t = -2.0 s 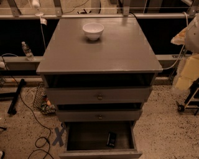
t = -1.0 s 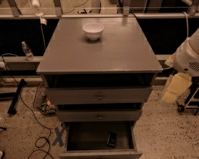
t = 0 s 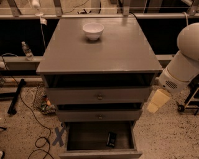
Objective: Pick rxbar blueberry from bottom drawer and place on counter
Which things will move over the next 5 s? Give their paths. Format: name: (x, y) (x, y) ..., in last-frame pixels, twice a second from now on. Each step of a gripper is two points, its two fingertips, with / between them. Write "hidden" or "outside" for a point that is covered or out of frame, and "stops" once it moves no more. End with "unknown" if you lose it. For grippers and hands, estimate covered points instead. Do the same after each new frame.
robot gripper: (149, 113)/(160, 79) (143, 117)/(154, 89) (131, 125)/(146, 111) (121, 128)/(146, 125) (116, 129)/(144, 130) (113, 128)/(140, 130) (110, 128)/(136, 131) (106, 130)/(132, 134) (104, 131)/(128, 140) (102, 132)/(125, 141) (101, 133)/(125, 141)

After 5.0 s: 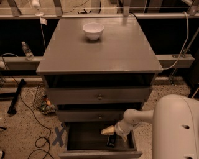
robot gripper: (101, 133)/(125, 141) (102, 132)/(125, 140) (101, 132)/(125, 140) (100, 133)/(124, 140) (100, 134)/(124, 141) (100, 136)/(123, 143) (98, 138)/(121, 143) (99, 138)/(120, 143) (104, 139)/(117, 142) (108, 140)/(115, 141) (109, 139)/(115, 140)

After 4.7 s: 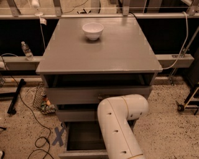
dark blue rxbar blueberry: hidden hidden hidden hidden hidden (118, 134) (117, 133) (116, 132) (114, 133) (110, 134) (107, 133)
robot gripper: (108, 139)/(115, 141) (109, 139)/(116, 140) (112, 137)/(119, 139) (116, 136)/(122, 137) (118, 136)/(124, 136) (115, 135)/(122, 135) (114, 135)/(120, 133) (113, 134)/(119, 132) (110, 135)/(117, 133) (107, 137)/(113, 134) (104, 137)/(110, 132)

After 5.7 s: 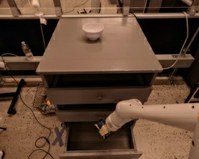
dark blue rxbar blueberry: (103, 130) (97, 124) (94, 122) (92, 119) (96, 113) (102, 107) (103, 99) (104, 86) (105, 73) (107, 62) (110, 55)
robot gripper: (101, 134)/(105, 129) (95, 129)/(99, 124) (93, 127)/(96, 122) (91, 125)/(94, 120) (96, 119)/(98, 113) (100, 114)/(103, 108) (102, 106)/(104, 99) (104, 93)/(106, 86) (106, 80)/(107, 73) (107, 69)/(109, 62) (110, 61)/(112, 55)

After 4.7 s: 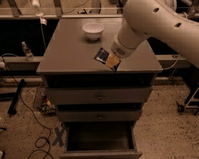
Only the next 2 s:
dark blue rxbar blueberry: (108, 60) (111, 53) (114, 49) (115, 49) (113, 51)
robot gripper: (108, 66)/(109, 60) (111, 59)/(113, 53) (114, 55)/(116, 49) (115, 54)/(116, 49) (113, 56)/(115, 51)

